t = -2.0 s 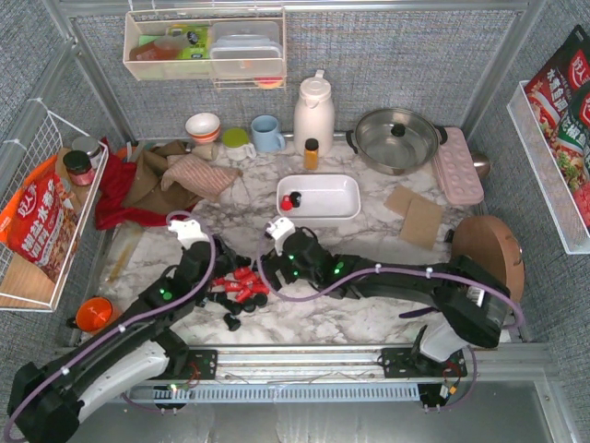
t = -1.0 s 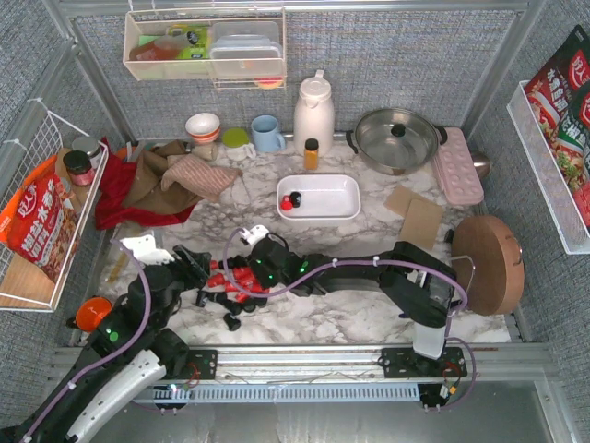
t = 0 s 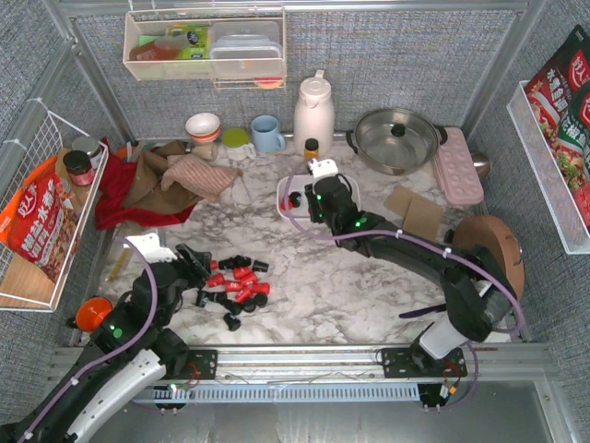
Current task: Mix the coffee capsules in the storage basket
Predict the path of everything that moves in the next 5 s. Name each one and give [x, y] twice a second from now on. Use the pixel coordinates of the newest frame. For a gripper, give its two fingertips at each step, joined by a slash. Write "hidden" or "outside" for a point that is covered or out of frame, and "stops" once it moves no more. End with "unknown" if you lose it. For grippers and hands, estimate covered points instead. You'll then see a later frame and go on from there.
robot's left gripper: [191, 258]/[210, 252] [193, 259]/[212, 253] [205, 264]/[224, 258] [215, 278]/[231, 271] stops
robot's right gripper: [310, 202]/[317, 200] [308, 194]/[330, 187] [283, 270]/[298, 251] [258, 308]/[267, 287] [251, 305]/[260, 285] [251, 305]/[260, 287] [256, 306]/[264, 288] [259, 300]/[264, 288] [257, 302]/[271, 279] [257, 305]/[272, 287] [261, 300]/[270, 288]

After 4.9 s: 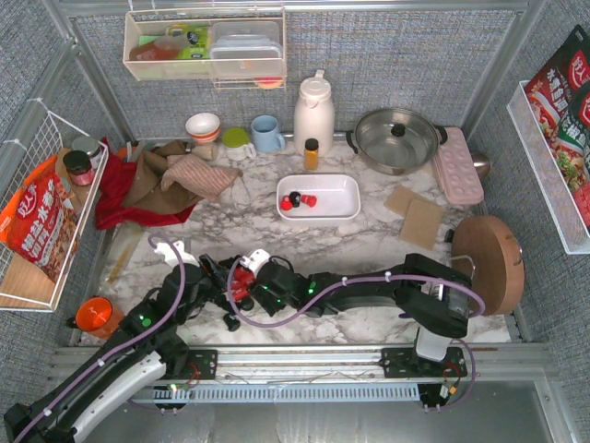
black coffee capsule: [246, 304] [246, 304] [246, 304] [246, 304] [246, 304] hidden hidden hidden hidden [281, 252] [299, 257]
robot's left gripper: [217, 278]/[233, 270] [217, 278]/[232, 270] [217, 278]/[233, 271] [219, 279]/[235, 271] [230, 285]/[244, 279] [236, 294]/[252, 289] [239, 299]/[254, 296] [242, 300]/[251, 299] [251, 270]/[259, 268] [272, 250]/[280, 250] [290, 253]/[298, 255]
robot's right gripper: [260, 302]/[271, 288] [262, 293]/[270, 284] [301, 215]/[313, 209] [306, 188]/[330, 181] [319, 212]/[344, 204] [329, 237]/[353, 228] [328, 238]/[353, 228] [327, 239]/[352, 229] [316, 250]/[337, 236] [290, 284]/[295, 253] [293, 275]/[298, 247]

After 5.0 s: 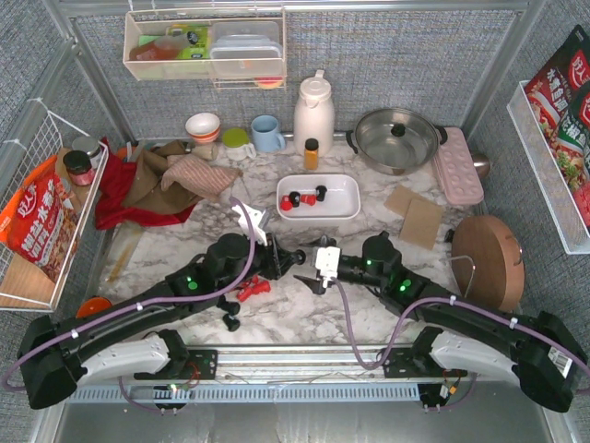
black coffee capsule: [299, 257] [300, 258] [300, 258] hidden hidden [317, 204] stops
robot's left gripper: [290, 253]/[298, 255] [292, 254]/[299, 257] [289, 253]/[300, 257] [252, 248]/[272, 248] [235, 270]/[256, 267] [237, 284]/[256, 282] [255, 284]/[271, 289] [258, 285]/[272, 290] [263, 292]/[276, 297] [259, 289]/[275, 294] [253, 298]/[267, 302]
robot's right gripper: [293, 275]/[298, 247] [293, 269]/[297, 248] [295, 264]/[298, 250] [302, 235]/[307, 223] [314, 206]/[333, 194] [324, 212]/[348, 201] [327, 232]/[349, 221] [325, 233]/[346, 222] stops

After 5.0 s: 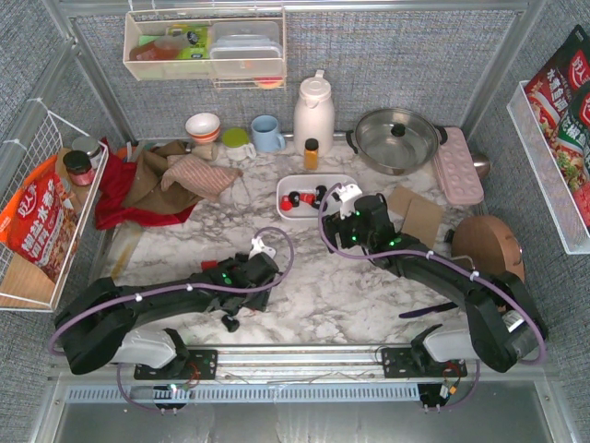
red coffee capsule: hidden hidden hidden [282, 231] hidden hidden [307, 204] [307, 206] hidden hidden hidden
robot's left gripper: [253, 298]/[267, 302] [254, 296]/[267, 299] [270, 261]/[282, 265] [279, 216]/[292, 220] [297, 206]/[309, 206] [305, 206]/[316, 206] [305, 203]/[318, 204] [291, 206]/[310, 206] [259, 225]/[280, 224] [232, 267]/[255, 264] [233, 291]/[250, 290]
robot's right gripper: [322, 236]/[343, 224] [321, 238]/[342, 226] [312, 225]/[332, 214] [312, 243]/[329, 230] [303, 226]/[315, 210] [299, 222]/[310, 207] [300, 215]/[305, 208] [300, 216]/[305, 210] [306, 205]/[313, 201] [320, 205]/[342, 200] [323, 223]/[344, 216]

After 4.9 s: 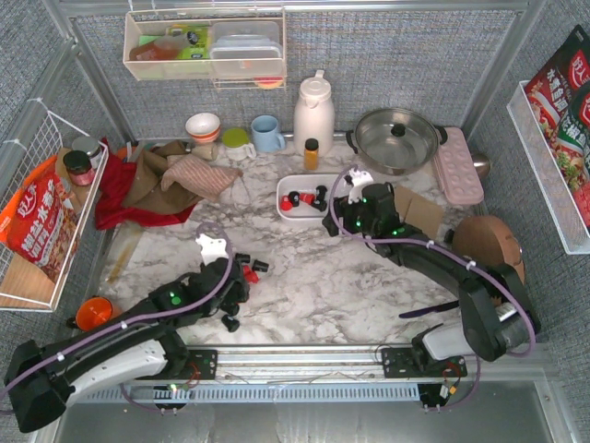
black coffee capsule: [231, 322] [231, 322] [231, 322] [231, 324] [238, 324] hidden hidden hidden [296, 248] [296, 248] [307, 232]
black coffee capsule: [233, 307] hidden hidden hidden hidden hidden [253, 299] stops
robot's left gripper: [231, 287]/[250, 285] [221, 311]/[240, 305] [219, 322]/[239, 309] [224, 324]/[238, 315] [232, 320]/[243, 314] [258, 292]/[267, 289] [273, 250]/[283, 251] [294, 240]/[302, 247] [296, 240]/[305, 249] [297, 240]/[307, 250] [268, 232]/[297, 251]
robot's right gripper: [323, 220]/[344, 213] [321, 227]/[341, 220] [320, 228]/[340, 220] [320, 229]/[340, 221] [320, 229]/[339, 221] [320, 228]/[340, 220] [314, 219]/[332, 212] [298, 232]/[308, 227] [295, 247]/[303, 241] [294, 248]/[297, 245] [302, 233]/[308, 230]

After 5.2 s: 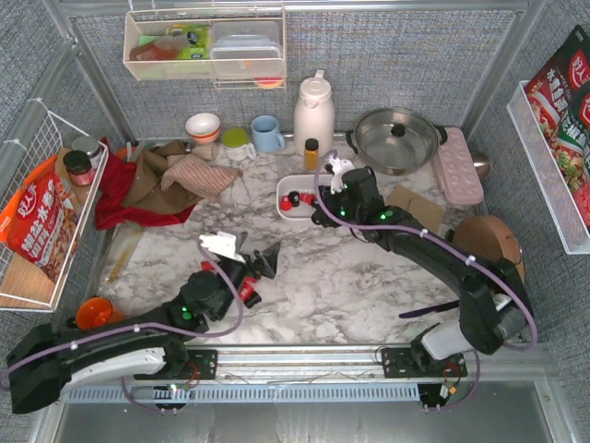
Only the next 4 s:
black coffee capsule: [318, 218] [328, 207] [336, 199] [339, 196] [340, 196] [340, 196] hidden hidden hidden
black coffee capsule: [253, 299] [253, 299] hidden hidden hidden hidden [283, 252] [294, 251] [300, 254]
robot's left gripper: [247, 233]/[278, 242] [222, 277]/[250, 269] [240, 292]/[262, 291] [247, 295]/[264, 296] [252, 300]/[264, 302] [258, 299]/[267, 301] [273, 264]/[282, 268] [297, 248]/[305, 255] [302, 251]/[309, 259]
robot's right gripper: [315, 214]/[322, 212] [322, 197]/[335, 194] [330, 212]/[347, 207] [335, 227]/[352, 222] [334, 228]/[350, 223] [332, 227]/[348, 223] [309, 238]/[323, 231] [296, 256]/[310, 246] [294, 256]/[308, 247]

